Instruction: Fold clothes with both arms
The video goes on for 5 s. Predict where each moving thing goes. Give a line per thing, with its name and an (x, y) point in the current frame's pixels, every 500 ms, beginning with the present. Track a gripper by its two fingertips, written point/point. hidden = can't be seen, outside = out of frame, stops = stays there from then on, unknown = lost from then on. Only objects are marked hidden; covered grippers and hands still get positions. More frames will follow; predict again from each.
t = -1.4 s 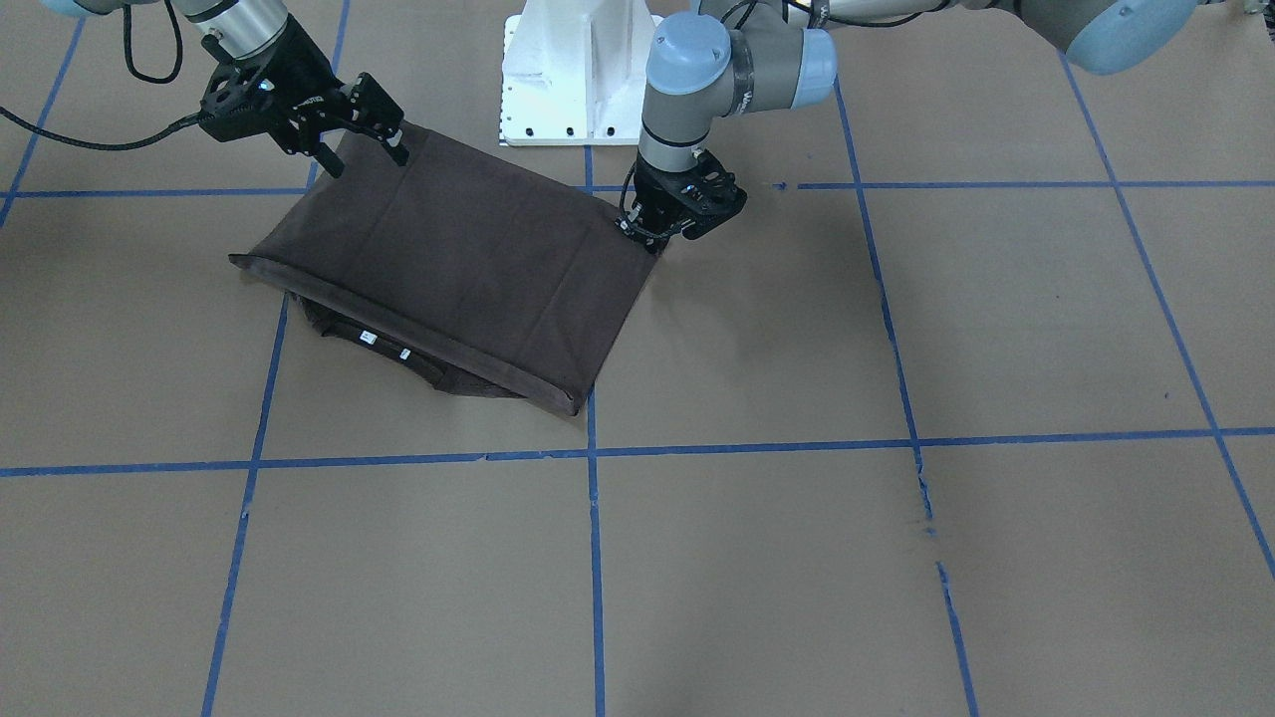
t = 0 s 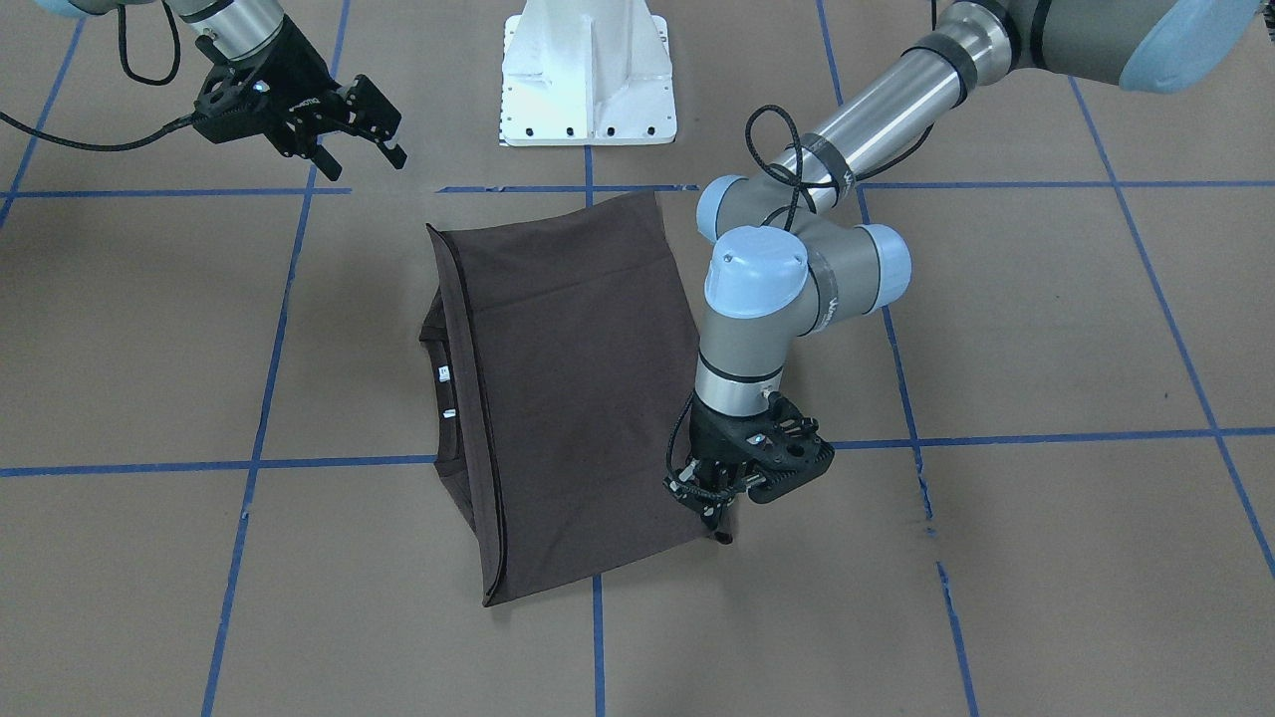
dark brown shirt: (570, 394) (575, 406) (579, 418) stops
robot's left gripper: (711, 519)/(710, 520) (702, 570)/(693, 574) (781, 564)/(717, 578) (866, 446)/(788, 453) (880, 302)/(798, 303) (855, 278)/(776, 279) (840, 270)/(764, 273) (831, 265)/(754, 267) (823, 262)/(747, 263) (763, 230)/(695, 237) (690, 182)/(635, 198)
robot's right gripper: (401, 166)/(341, 177) (399, 171)/(339, 182) (397, 205)/(336, 211) (459, 228)/(391, 224) (498, 259)/(429, 255) (499, 267)/(433, 263) (484, 257)/(419, 251) (459, 270)/(393, 263) (421, 290)/(352, 282) (449, 281)/(377, 281) (473, 252)/(401, 257)

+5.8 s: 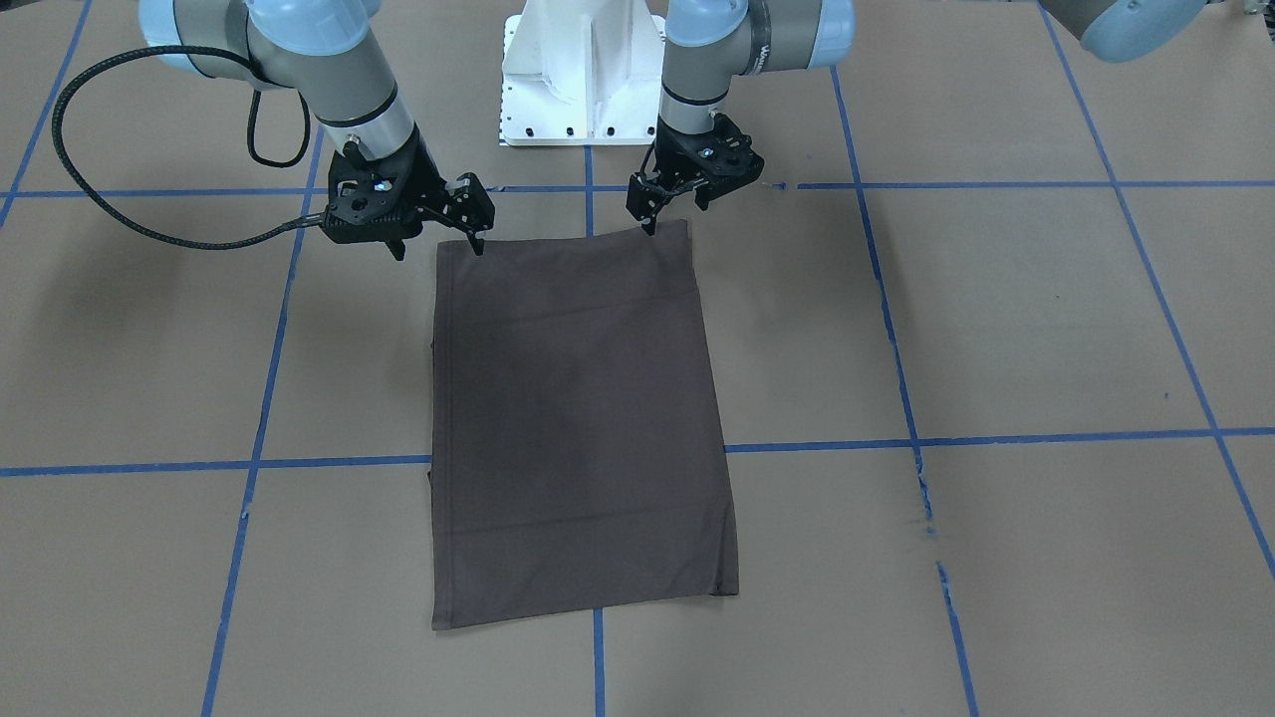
robot's left gripper: (698, 211)/(648, 234) (699, 220)/(653, 242) (690, 228)/(657, 243) (668, 239)/(666, 239) stops
robot's right gripper: (478, 250)/(406, 256) (478, 250)/(406, 256) (478, 250)/(406, 256) (476, 252)/(403, 257) (485, 245)/(416, 244) (513, 237)/(455, 220) (506, 261)/(453, 238) (500, 270)/(448, 245) (498, 271)/(449, 247) (497, 269)/(458, 250) (490, 264)/(488, 263)

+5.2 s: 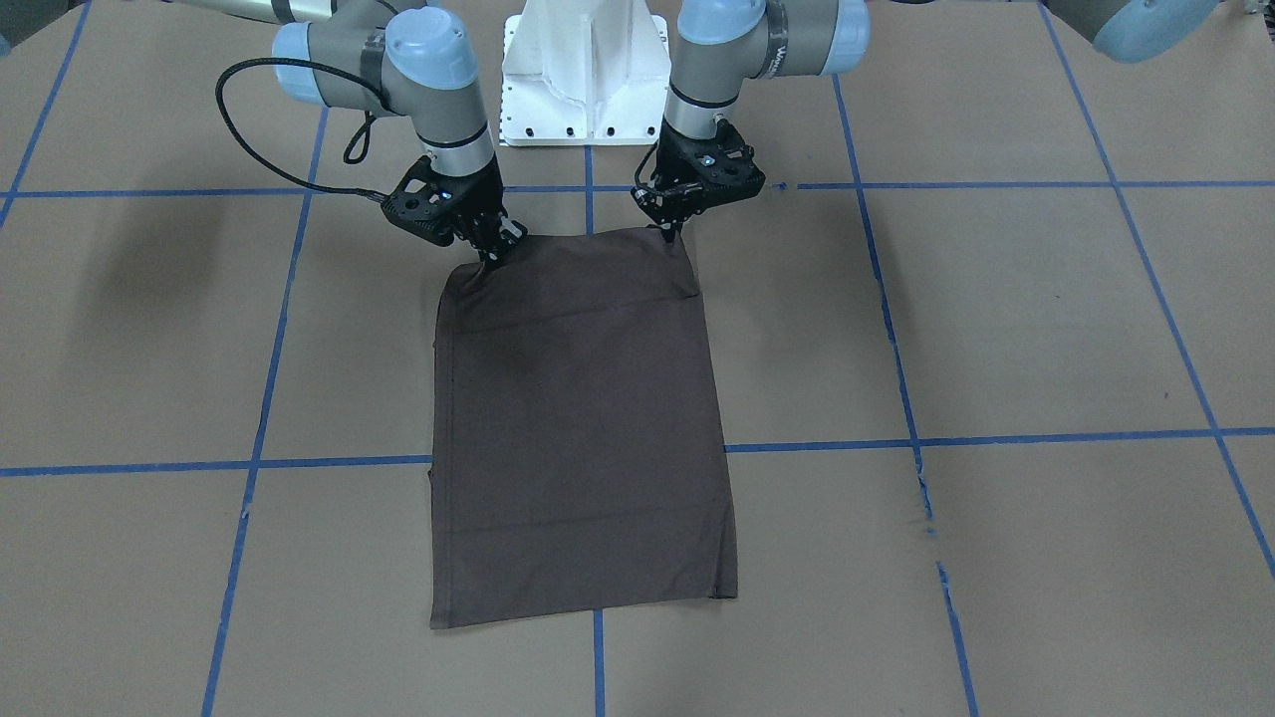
dark brown shirt: (578, 426) (584, 372) (591, 319) (594, 299) (592, 324) (589, 365) (588, 386) stops
robot's left gripper: (669, 241)/(667, 242) (676, 219)/(674, 219) (681, 128)/(680, 128) (666, 115)/(664, 115) (706, 252)/(704, 253) (759, 433)/(737, 440) (833, 476)/(765, 494) (980, 433)/(904, 434) outside/(1202, 360) outside outside
robot's right gripper: (494, 265)/(491, 264) (499, 232)/(497, 231) (502, 163)/(500, 162) (510, 184)/(508, 183) (501, 303)/(499, 302) (500, 459)/(492, 454) (461, 522)/(413, 489) (260, 562)/(186, 533) outside outside outside

